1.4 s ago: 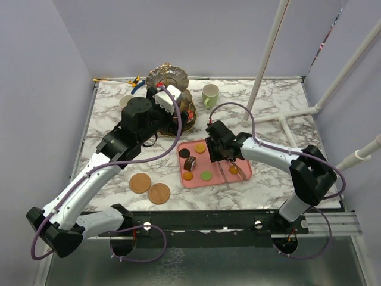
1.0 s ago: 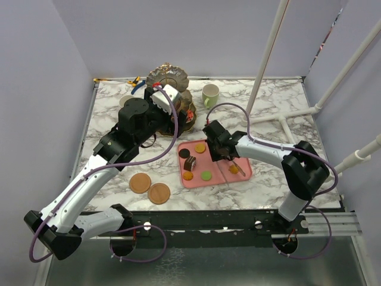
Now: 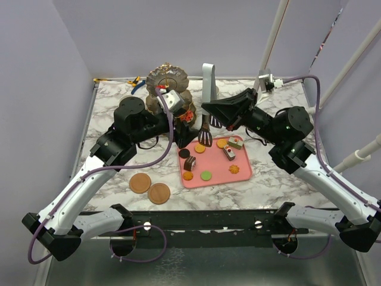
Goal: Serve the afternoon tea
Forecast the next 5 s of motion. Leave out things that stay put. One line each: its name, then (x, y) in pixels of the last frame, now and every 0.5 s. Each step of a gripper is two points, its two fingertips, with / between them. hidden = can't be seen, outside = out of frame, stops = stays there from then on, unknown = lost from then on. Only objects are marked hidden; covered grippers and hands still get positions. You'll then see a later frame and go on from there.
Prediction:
metal serving tongs: (209, 104) (205, 106) (202, 107) (201, 105) (200, 105) (199, 108) (201, 109) (202, 108) (202, 107) (204, 109) (205, 110)
robot's left gripper: (188, 111)/(202, 132) (192, 124)/(199, 149) (199, 126)/(203, 149) (202, 135)/(203, 142) (203, 140)/(203, 140) (199, 142)/(199, 142) stops
robot's right gripper: (203, 103)/(203, 103) (200, 114)/(200, 113) (196, 112)/(196, 112) (202, 110)/(202, 110) (204, 119)/(202, 99) (210, 117)/(213, 87) (197, 126)/(194, 101) (196, 128)/(190, 106) (194, 124)/(190, 110) (195, 125)/(190, 112) (197, 129)/(190, 111)

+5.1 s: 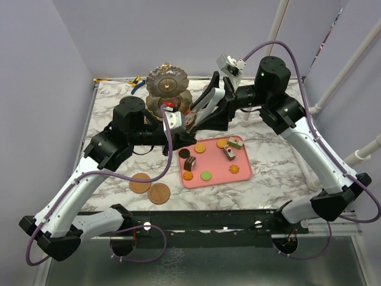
metal serving tongs: (205, 110) (207, 109) (208, 109) (208, 108) (207, 109) (209, 110) (209, 107) (216, 115) (224, 126) (229, 133) (233, 138)
robot's left gripper: (197, 141)/(197, 141) (196, 140)/(196, 140) (196, 136)/(196, 136) (198, 139)/(198, 139) (198, 140)/(198, 140) (197, 140)/(197, 140) (195, 127)/(196, 143) (175, 98)/(191, 122) (161, 90)/(184, 107) (157, 89)/(180, 105) (155, 90)/(179, 104)
robot's right gripper: (195, 127)/(190, 111) (197, 126)/(195, 110) (197, 127)/(195, 107) (201, 133)/(196, 105) (197, 130)/(191, 106) (197, 128)/(192, 110) (196, 121)/(194, 109) (204, 119)/(208, 107) (217, 128)/(223, 120) (226, 135)/(233, 130) (229, 137)/(237, 132)

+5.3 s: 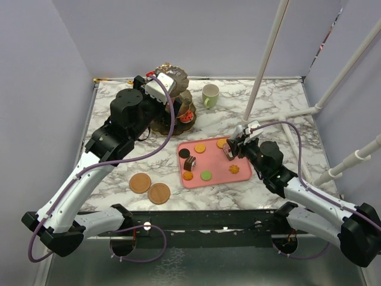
metal serving tongs: (233, 139) (233, 141) (233, 142) (231, 134) (228, 125) (234, 130) (235, 135) (235, 138) (233, 141) stops
robot's left gripper: (155, 90)/(179, 104) (155, 89)/(179, 103) (155, 88)/(179, 103) (157, 85)/(181, 98) stops
robot's right gripper: (228, 139)/(236, 135) (229, 141)/(237, 137) (228, 143)/(235, 140) (220, 114)/(226, 110) (220, 123)/(226, 119) (231, 134)/(237, 131) (231, 139)/(237, 136) (231, 138)/(239, 135) (229, 141)/(237, 138) stops

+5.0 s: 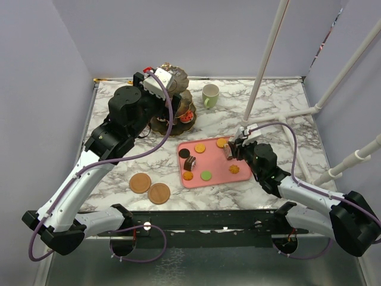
metal serving tongs: (234, 142) (236, 135) (216, 106) (200, 87) (192, 88) (189, 87) (188, 88) (189, 89) (202, 100) (226, 120) (236, 126)
chocolate cake slice: (229, 153) (229, 144) (208, 115) (192, 96) (185, 97) (182, 98) stops
robot's left gripper: (156, 86)/(179, 99) (166, 91)/(172, 95) (155, 86)/(180, 99) (152, 87)/(177, 96) (151, 86)/(177, 95) stops
robot's right gripper: (230, 141)/(236, 139) (231, 135)/(237, 132) (219, 106)/(225, 103) (192, 87)/(198, 83) (187, 90)/(192, 87) (182, 87)/(188, 83) (182, 89)/(187, 85) (183, 92)/(189, 87) (194, 97)/(200, 92) (223, 121)/(230, 118) (233, 126)/(244, 123)

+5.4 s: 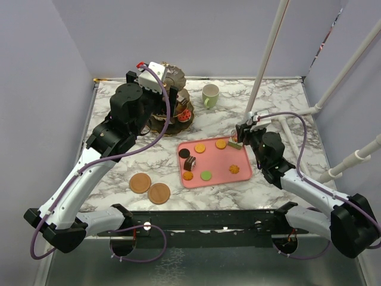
metal serving tongs: (240, 127) (241, 127) (241, 128) (240, 129) (240, 128) (230, 115) (206, 101) (185, 94) (180, 94) (180, 97) (180, 98)
green cake slice: (236, 143) (235, 143) (235, 143) (235, 143) (234, 143) (222, 130) (199, 115) (180, 109) (176, 106) stops
robot's right gripper: (237, 125)/(247, 122) (238, 127)/(248, 124) (237, 128)/(245, 124) (234, 129)/(241, 125) (235, 130)/(241, 127) (234, 124)/(240, 121) (197, 98)/(203, 94) (178, 94)/(183, 89) (173, 93)/(178, 88) (173, 96)/(178, 92) (174, 99)/(180, 93)

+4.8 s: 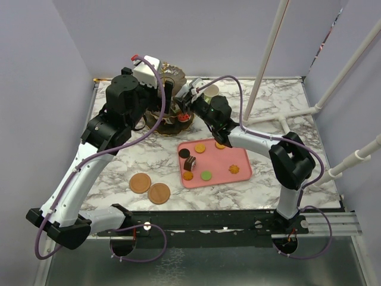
metal serving tongs: (179, 98) (180, 98) (187, 105) (200, 116) (204, 125) (207, 128) (209, 129) (212, 130) (209, 136) (203, 143) (197, 148)
green cake slice: (175, 106) (175, 106) (174, 107) (173, 106) (173, 105) (173, 105) (174, 101) (180, 100) stops
red sprinkled donut: (184, 115) (184, 115) (184, 115) (184, 115) (184, 115) (184, 115) (183, 110) (186, 107) stops
robot's left gripper: (145, 84)/(171, 92) (143, 84)/(170, 92) (144, 85)/(170, 92) (140, 60)/(164, 65) (155, 65)/(173, 70) (157, 63)/(171, 67) (159, 62)/(163, 62) (169, 63)/(169, 63) (166, 66)/(168, 66) (152, 65)/(176, 62) (144, 76)/(169, 82)
robot's right gripper: (174, 98)/(179, 93) (175, 99)/(180, 94) (178, 102)/(184, 97) (193, 119)/(199, 113) (197, 128)/(203, 123) (199, 129)/(204, 124) (202, 130)/(207, 125) (206, 131)/(211, 127) (204, 136)/(209, 132) (194, 149)/(198, 144) (188, 154)/(194, 149)

